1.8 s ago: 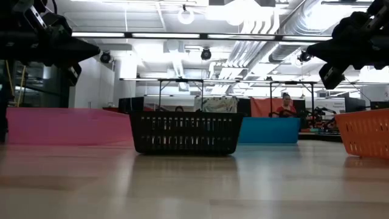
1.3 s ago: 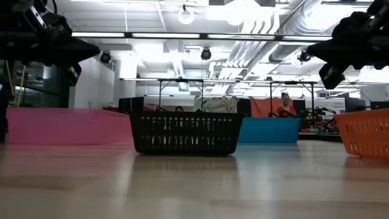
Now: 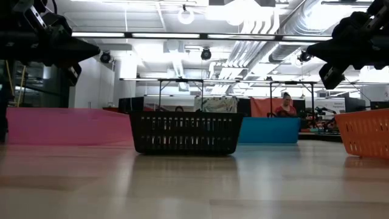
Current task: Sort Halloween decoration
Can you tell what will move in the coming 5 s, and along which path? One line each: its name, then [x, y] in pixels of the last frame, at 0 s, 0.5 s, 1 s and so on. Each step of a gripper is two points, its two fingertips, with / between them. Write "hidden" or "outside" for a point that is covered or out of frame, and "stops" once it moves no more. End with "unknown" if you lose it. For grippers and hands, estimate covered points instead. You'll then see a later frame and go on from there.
robot's right gripper: [310, 51]/[310, 51] [310, 51]/[310, 51] [310, 51]/[310, 51] [310, 51]/[310, 51] [310, 51]/[310, 51] [302, 56]/[302, 56] [301, 58]/[301, 58] [301, 58]/[301, 58] [304, 19]/[303, 21] outside/[279, 11] outside

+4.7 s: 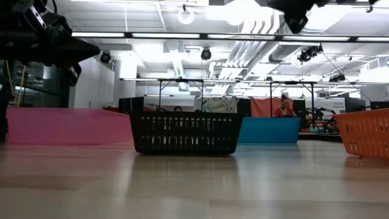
robot's right gripper: outside/[270, 1] outside outside outside outside outside outside stops

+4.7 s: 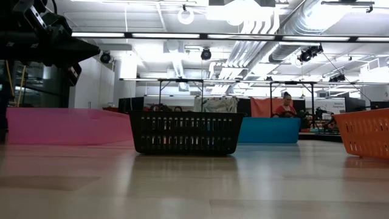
robot's left gripper: [98, 51]/[98, 51] [98, 51]/[98, 51] [98, 51]/[98, 51] [98, 51]/[98, 51] [98, 51]/[98, 51] [98, 51]/[98, 51] [98, 51]/[98, 51] [98, 51]/[98, 51] [98, 51]/[98, 51] [100, 51]/[99, 51] [103, 31]/[103, 31]
robot's right gripper: outside outside outside outside [242, 92]/[244, 94] [189, 76]/[190, 80] [192, 81]/[193, 86] [188, 78]/[190, 83] [184, 83]/[188, 84] [186, 87]/[189, 90] [179, 78]/[181, 82]

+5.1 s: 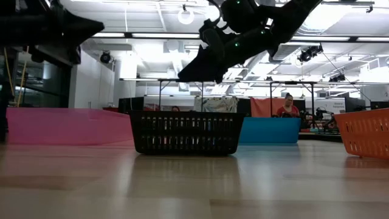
robot's left gripper: [104, 26]/[104, 26] [124, 63]/[124, 59] [128, 48]/[126, 44] [129, 42]/[126, 38] [128, 51]/[126, 48] [128, 51]/[126, 47] [128, 51]/[126, 48] [127, 54]/[125, 50] [127, 54]/[125, 50] [127, 54]/[125, 50] [127, 57]/[124, 54]
robot's right gripper: [178, 76]/[180, 80] [176, 72]/[178, 75] [178, 74]/[181, 76] [176, 96]/[177, 96] [176, 128]/[179, 127] [174, 135]/[178, 134] [176, 140]/[180, 138] [186, 130]/[187, 129] [186, 133]/[187, 131] [189, 143]/[190, 141] [206, 133]/[205, 132]

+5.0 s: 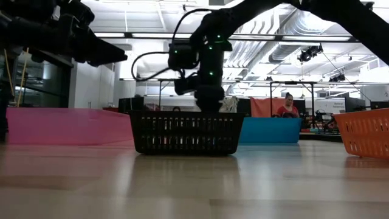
robot's left gripper: [127, 57]/[124, 54] [127, 57]/[124, 53] [127, 55]/[125, 51] [128, 52]/[126, 48] [128, 51]/[126, 47] [128, 51]/[126, 48] [128, 51]/[126, 48] [128, 52]/[126, 48] [128, 52]/[125, 48] [128, 49]/[126, 44] [129, 32]/[127, 25]
robot's right gripper: [206, 133]/[205, 132] [202, 134]/[202, 132] [183, 113]/[184, 112] [180, 120]/[187, 121] [185, 133]/[194, 131] [184, 142]/[193, 141] [184, 142]/[189, 141] [194, 137]/[196, 136] [196, 88]/[197, 88] [226, 78]/[227, 79] [208, 58]/[209, 60]

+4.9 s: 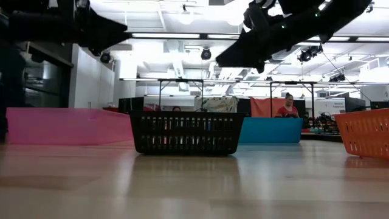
robot's left gripper: [129, 35]/[127, 27] [129, 38]/[127, 30] [129, 40]/[127, 33] [129, 40]/[127, 32] [129, 40]/[127, 33] [129, 40]/[127, 33] [124, 43]/[124, 33] outside outside outside outside
robot's right gripper: [216, 60]/[217, 63] [167, 69]/[168, 71] [164, 77]/[164, 79] [171, 86]/[172, 91] [167, 61]/[167, 66] [198, 59]/[199, 63] [199, 49]/[201, 52] [201, 61]/[203, 64] stops

